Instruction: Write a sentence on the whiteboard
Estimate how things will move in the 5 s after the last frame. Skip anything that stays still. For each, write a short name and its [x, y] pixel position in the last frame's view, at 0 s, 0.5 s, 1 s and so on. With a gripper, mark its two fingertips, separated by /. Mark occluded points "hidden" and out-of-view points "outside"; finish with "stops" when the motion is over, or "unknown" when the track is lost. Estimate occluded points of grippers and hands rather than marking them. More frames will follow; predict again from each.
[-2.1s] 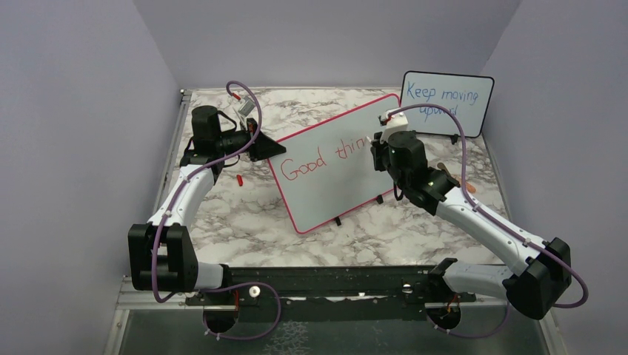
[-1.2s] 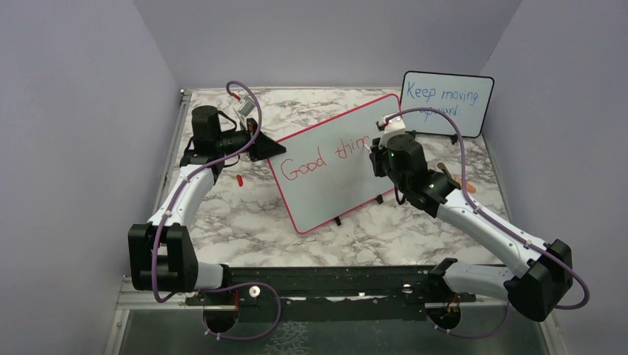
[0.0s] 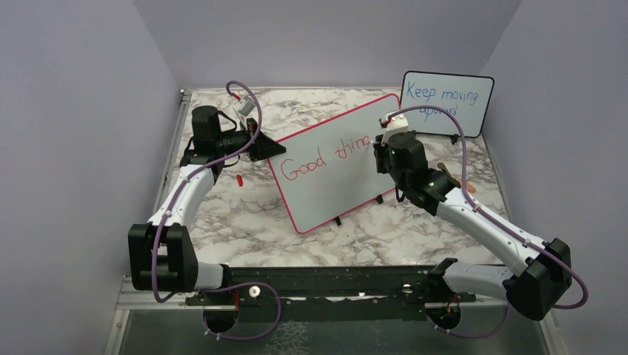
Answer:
white marker with red tip: [377, 146] [376, 143] [377, 147] [379, 151] [376, 158] [376, 159] [380, 150] [382, 142] stops

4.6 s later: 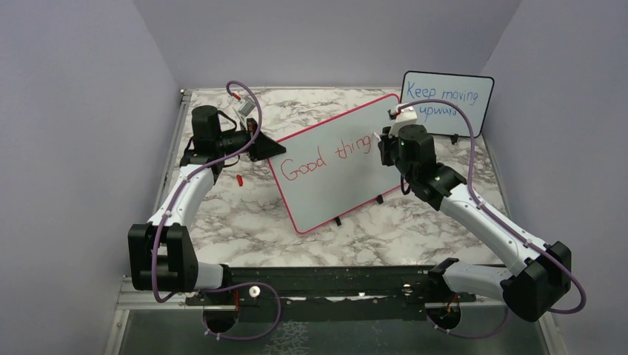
white marker with red tip: [382, 140] [381, 142] [380, 143] [385, 146] [385, 149] [385, 151] [377, 162] [357, 184] [339, 196] [325, 196] [321, 194]
robot's right gripper: [379, 143]/[382, 143] [378, 144]/[381, 143] [378, 146]/[381, 146] [383, 148]/[386, 148] [380, 153]/[383, 152] [384, 152]/[387, 151] [383, 161]/[386, 160] [362, 184]/[365, 183] [339, 204]/[341, 203] [326, 203]/[329, 201] [324, 200]/[327, 199]

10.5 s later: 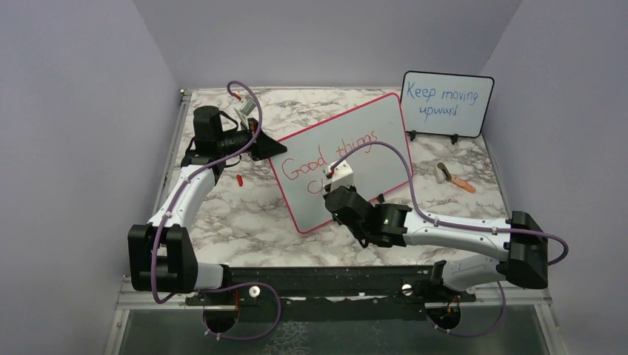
white marker with red tip: [327, 187] [329, 189] [333, 188] [332, 184] [331, 181] [328, 181] [327, 182] [333, 182] stops
robot's right gripper: [331, 195]/[334, 194] [335, 198]/[337, 197] [338, 193]/[341, 192] [338, 190]/[341, 189] [335, 185]/[338, 183] [330, 186]/[333, 185] [329, 189]/[332, 188] [332, 191]/[334, 190] [342, 184]/[345, 182] stops

